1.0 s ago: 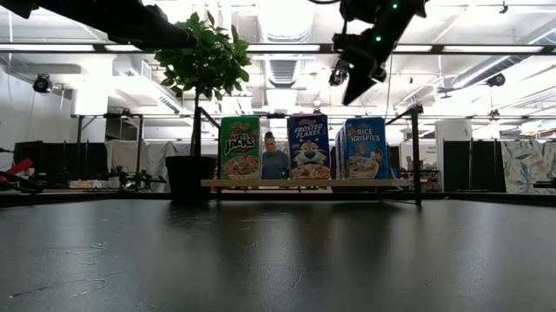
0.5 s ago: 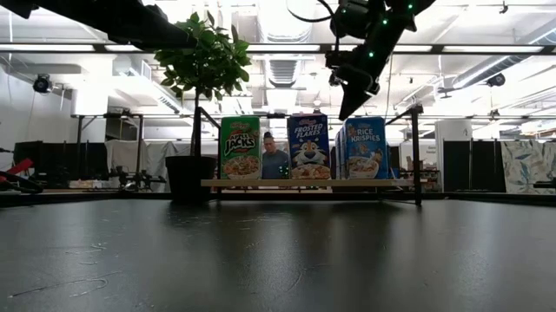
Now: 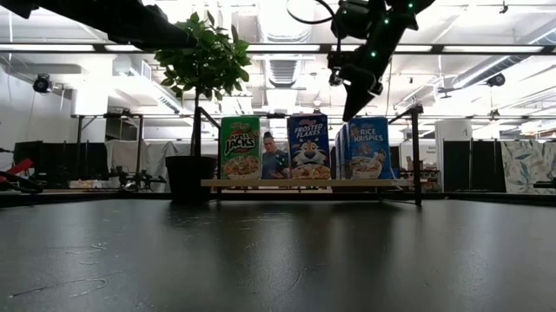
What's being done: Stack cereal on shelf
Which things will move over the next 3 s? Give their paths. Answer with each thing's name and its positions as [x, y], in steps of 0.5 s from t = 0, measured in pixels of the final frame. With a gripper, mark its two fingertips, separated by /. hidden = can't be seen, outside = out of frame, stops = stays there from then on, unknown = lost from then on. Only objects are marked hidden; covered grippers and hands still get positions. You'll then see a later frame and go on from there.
left gripper: [196, 42]/[194, 40] [195, 43]/[192, 41] [163, 36]/[161, 34] [136, 30]/[133, 28] [120, 34]/[117, 31] [121, 41]/[118, 38] [118, 58]/[116, 55]
right gripper: [343, 120]/[347, 121] [335, 94]/[338, 95] [329, 66]/[332, 69] [358, 62]/[360, 65] [387, 59]/[389, 62] [410, 57]/[412, 60] [427, 51]/[428, 54]

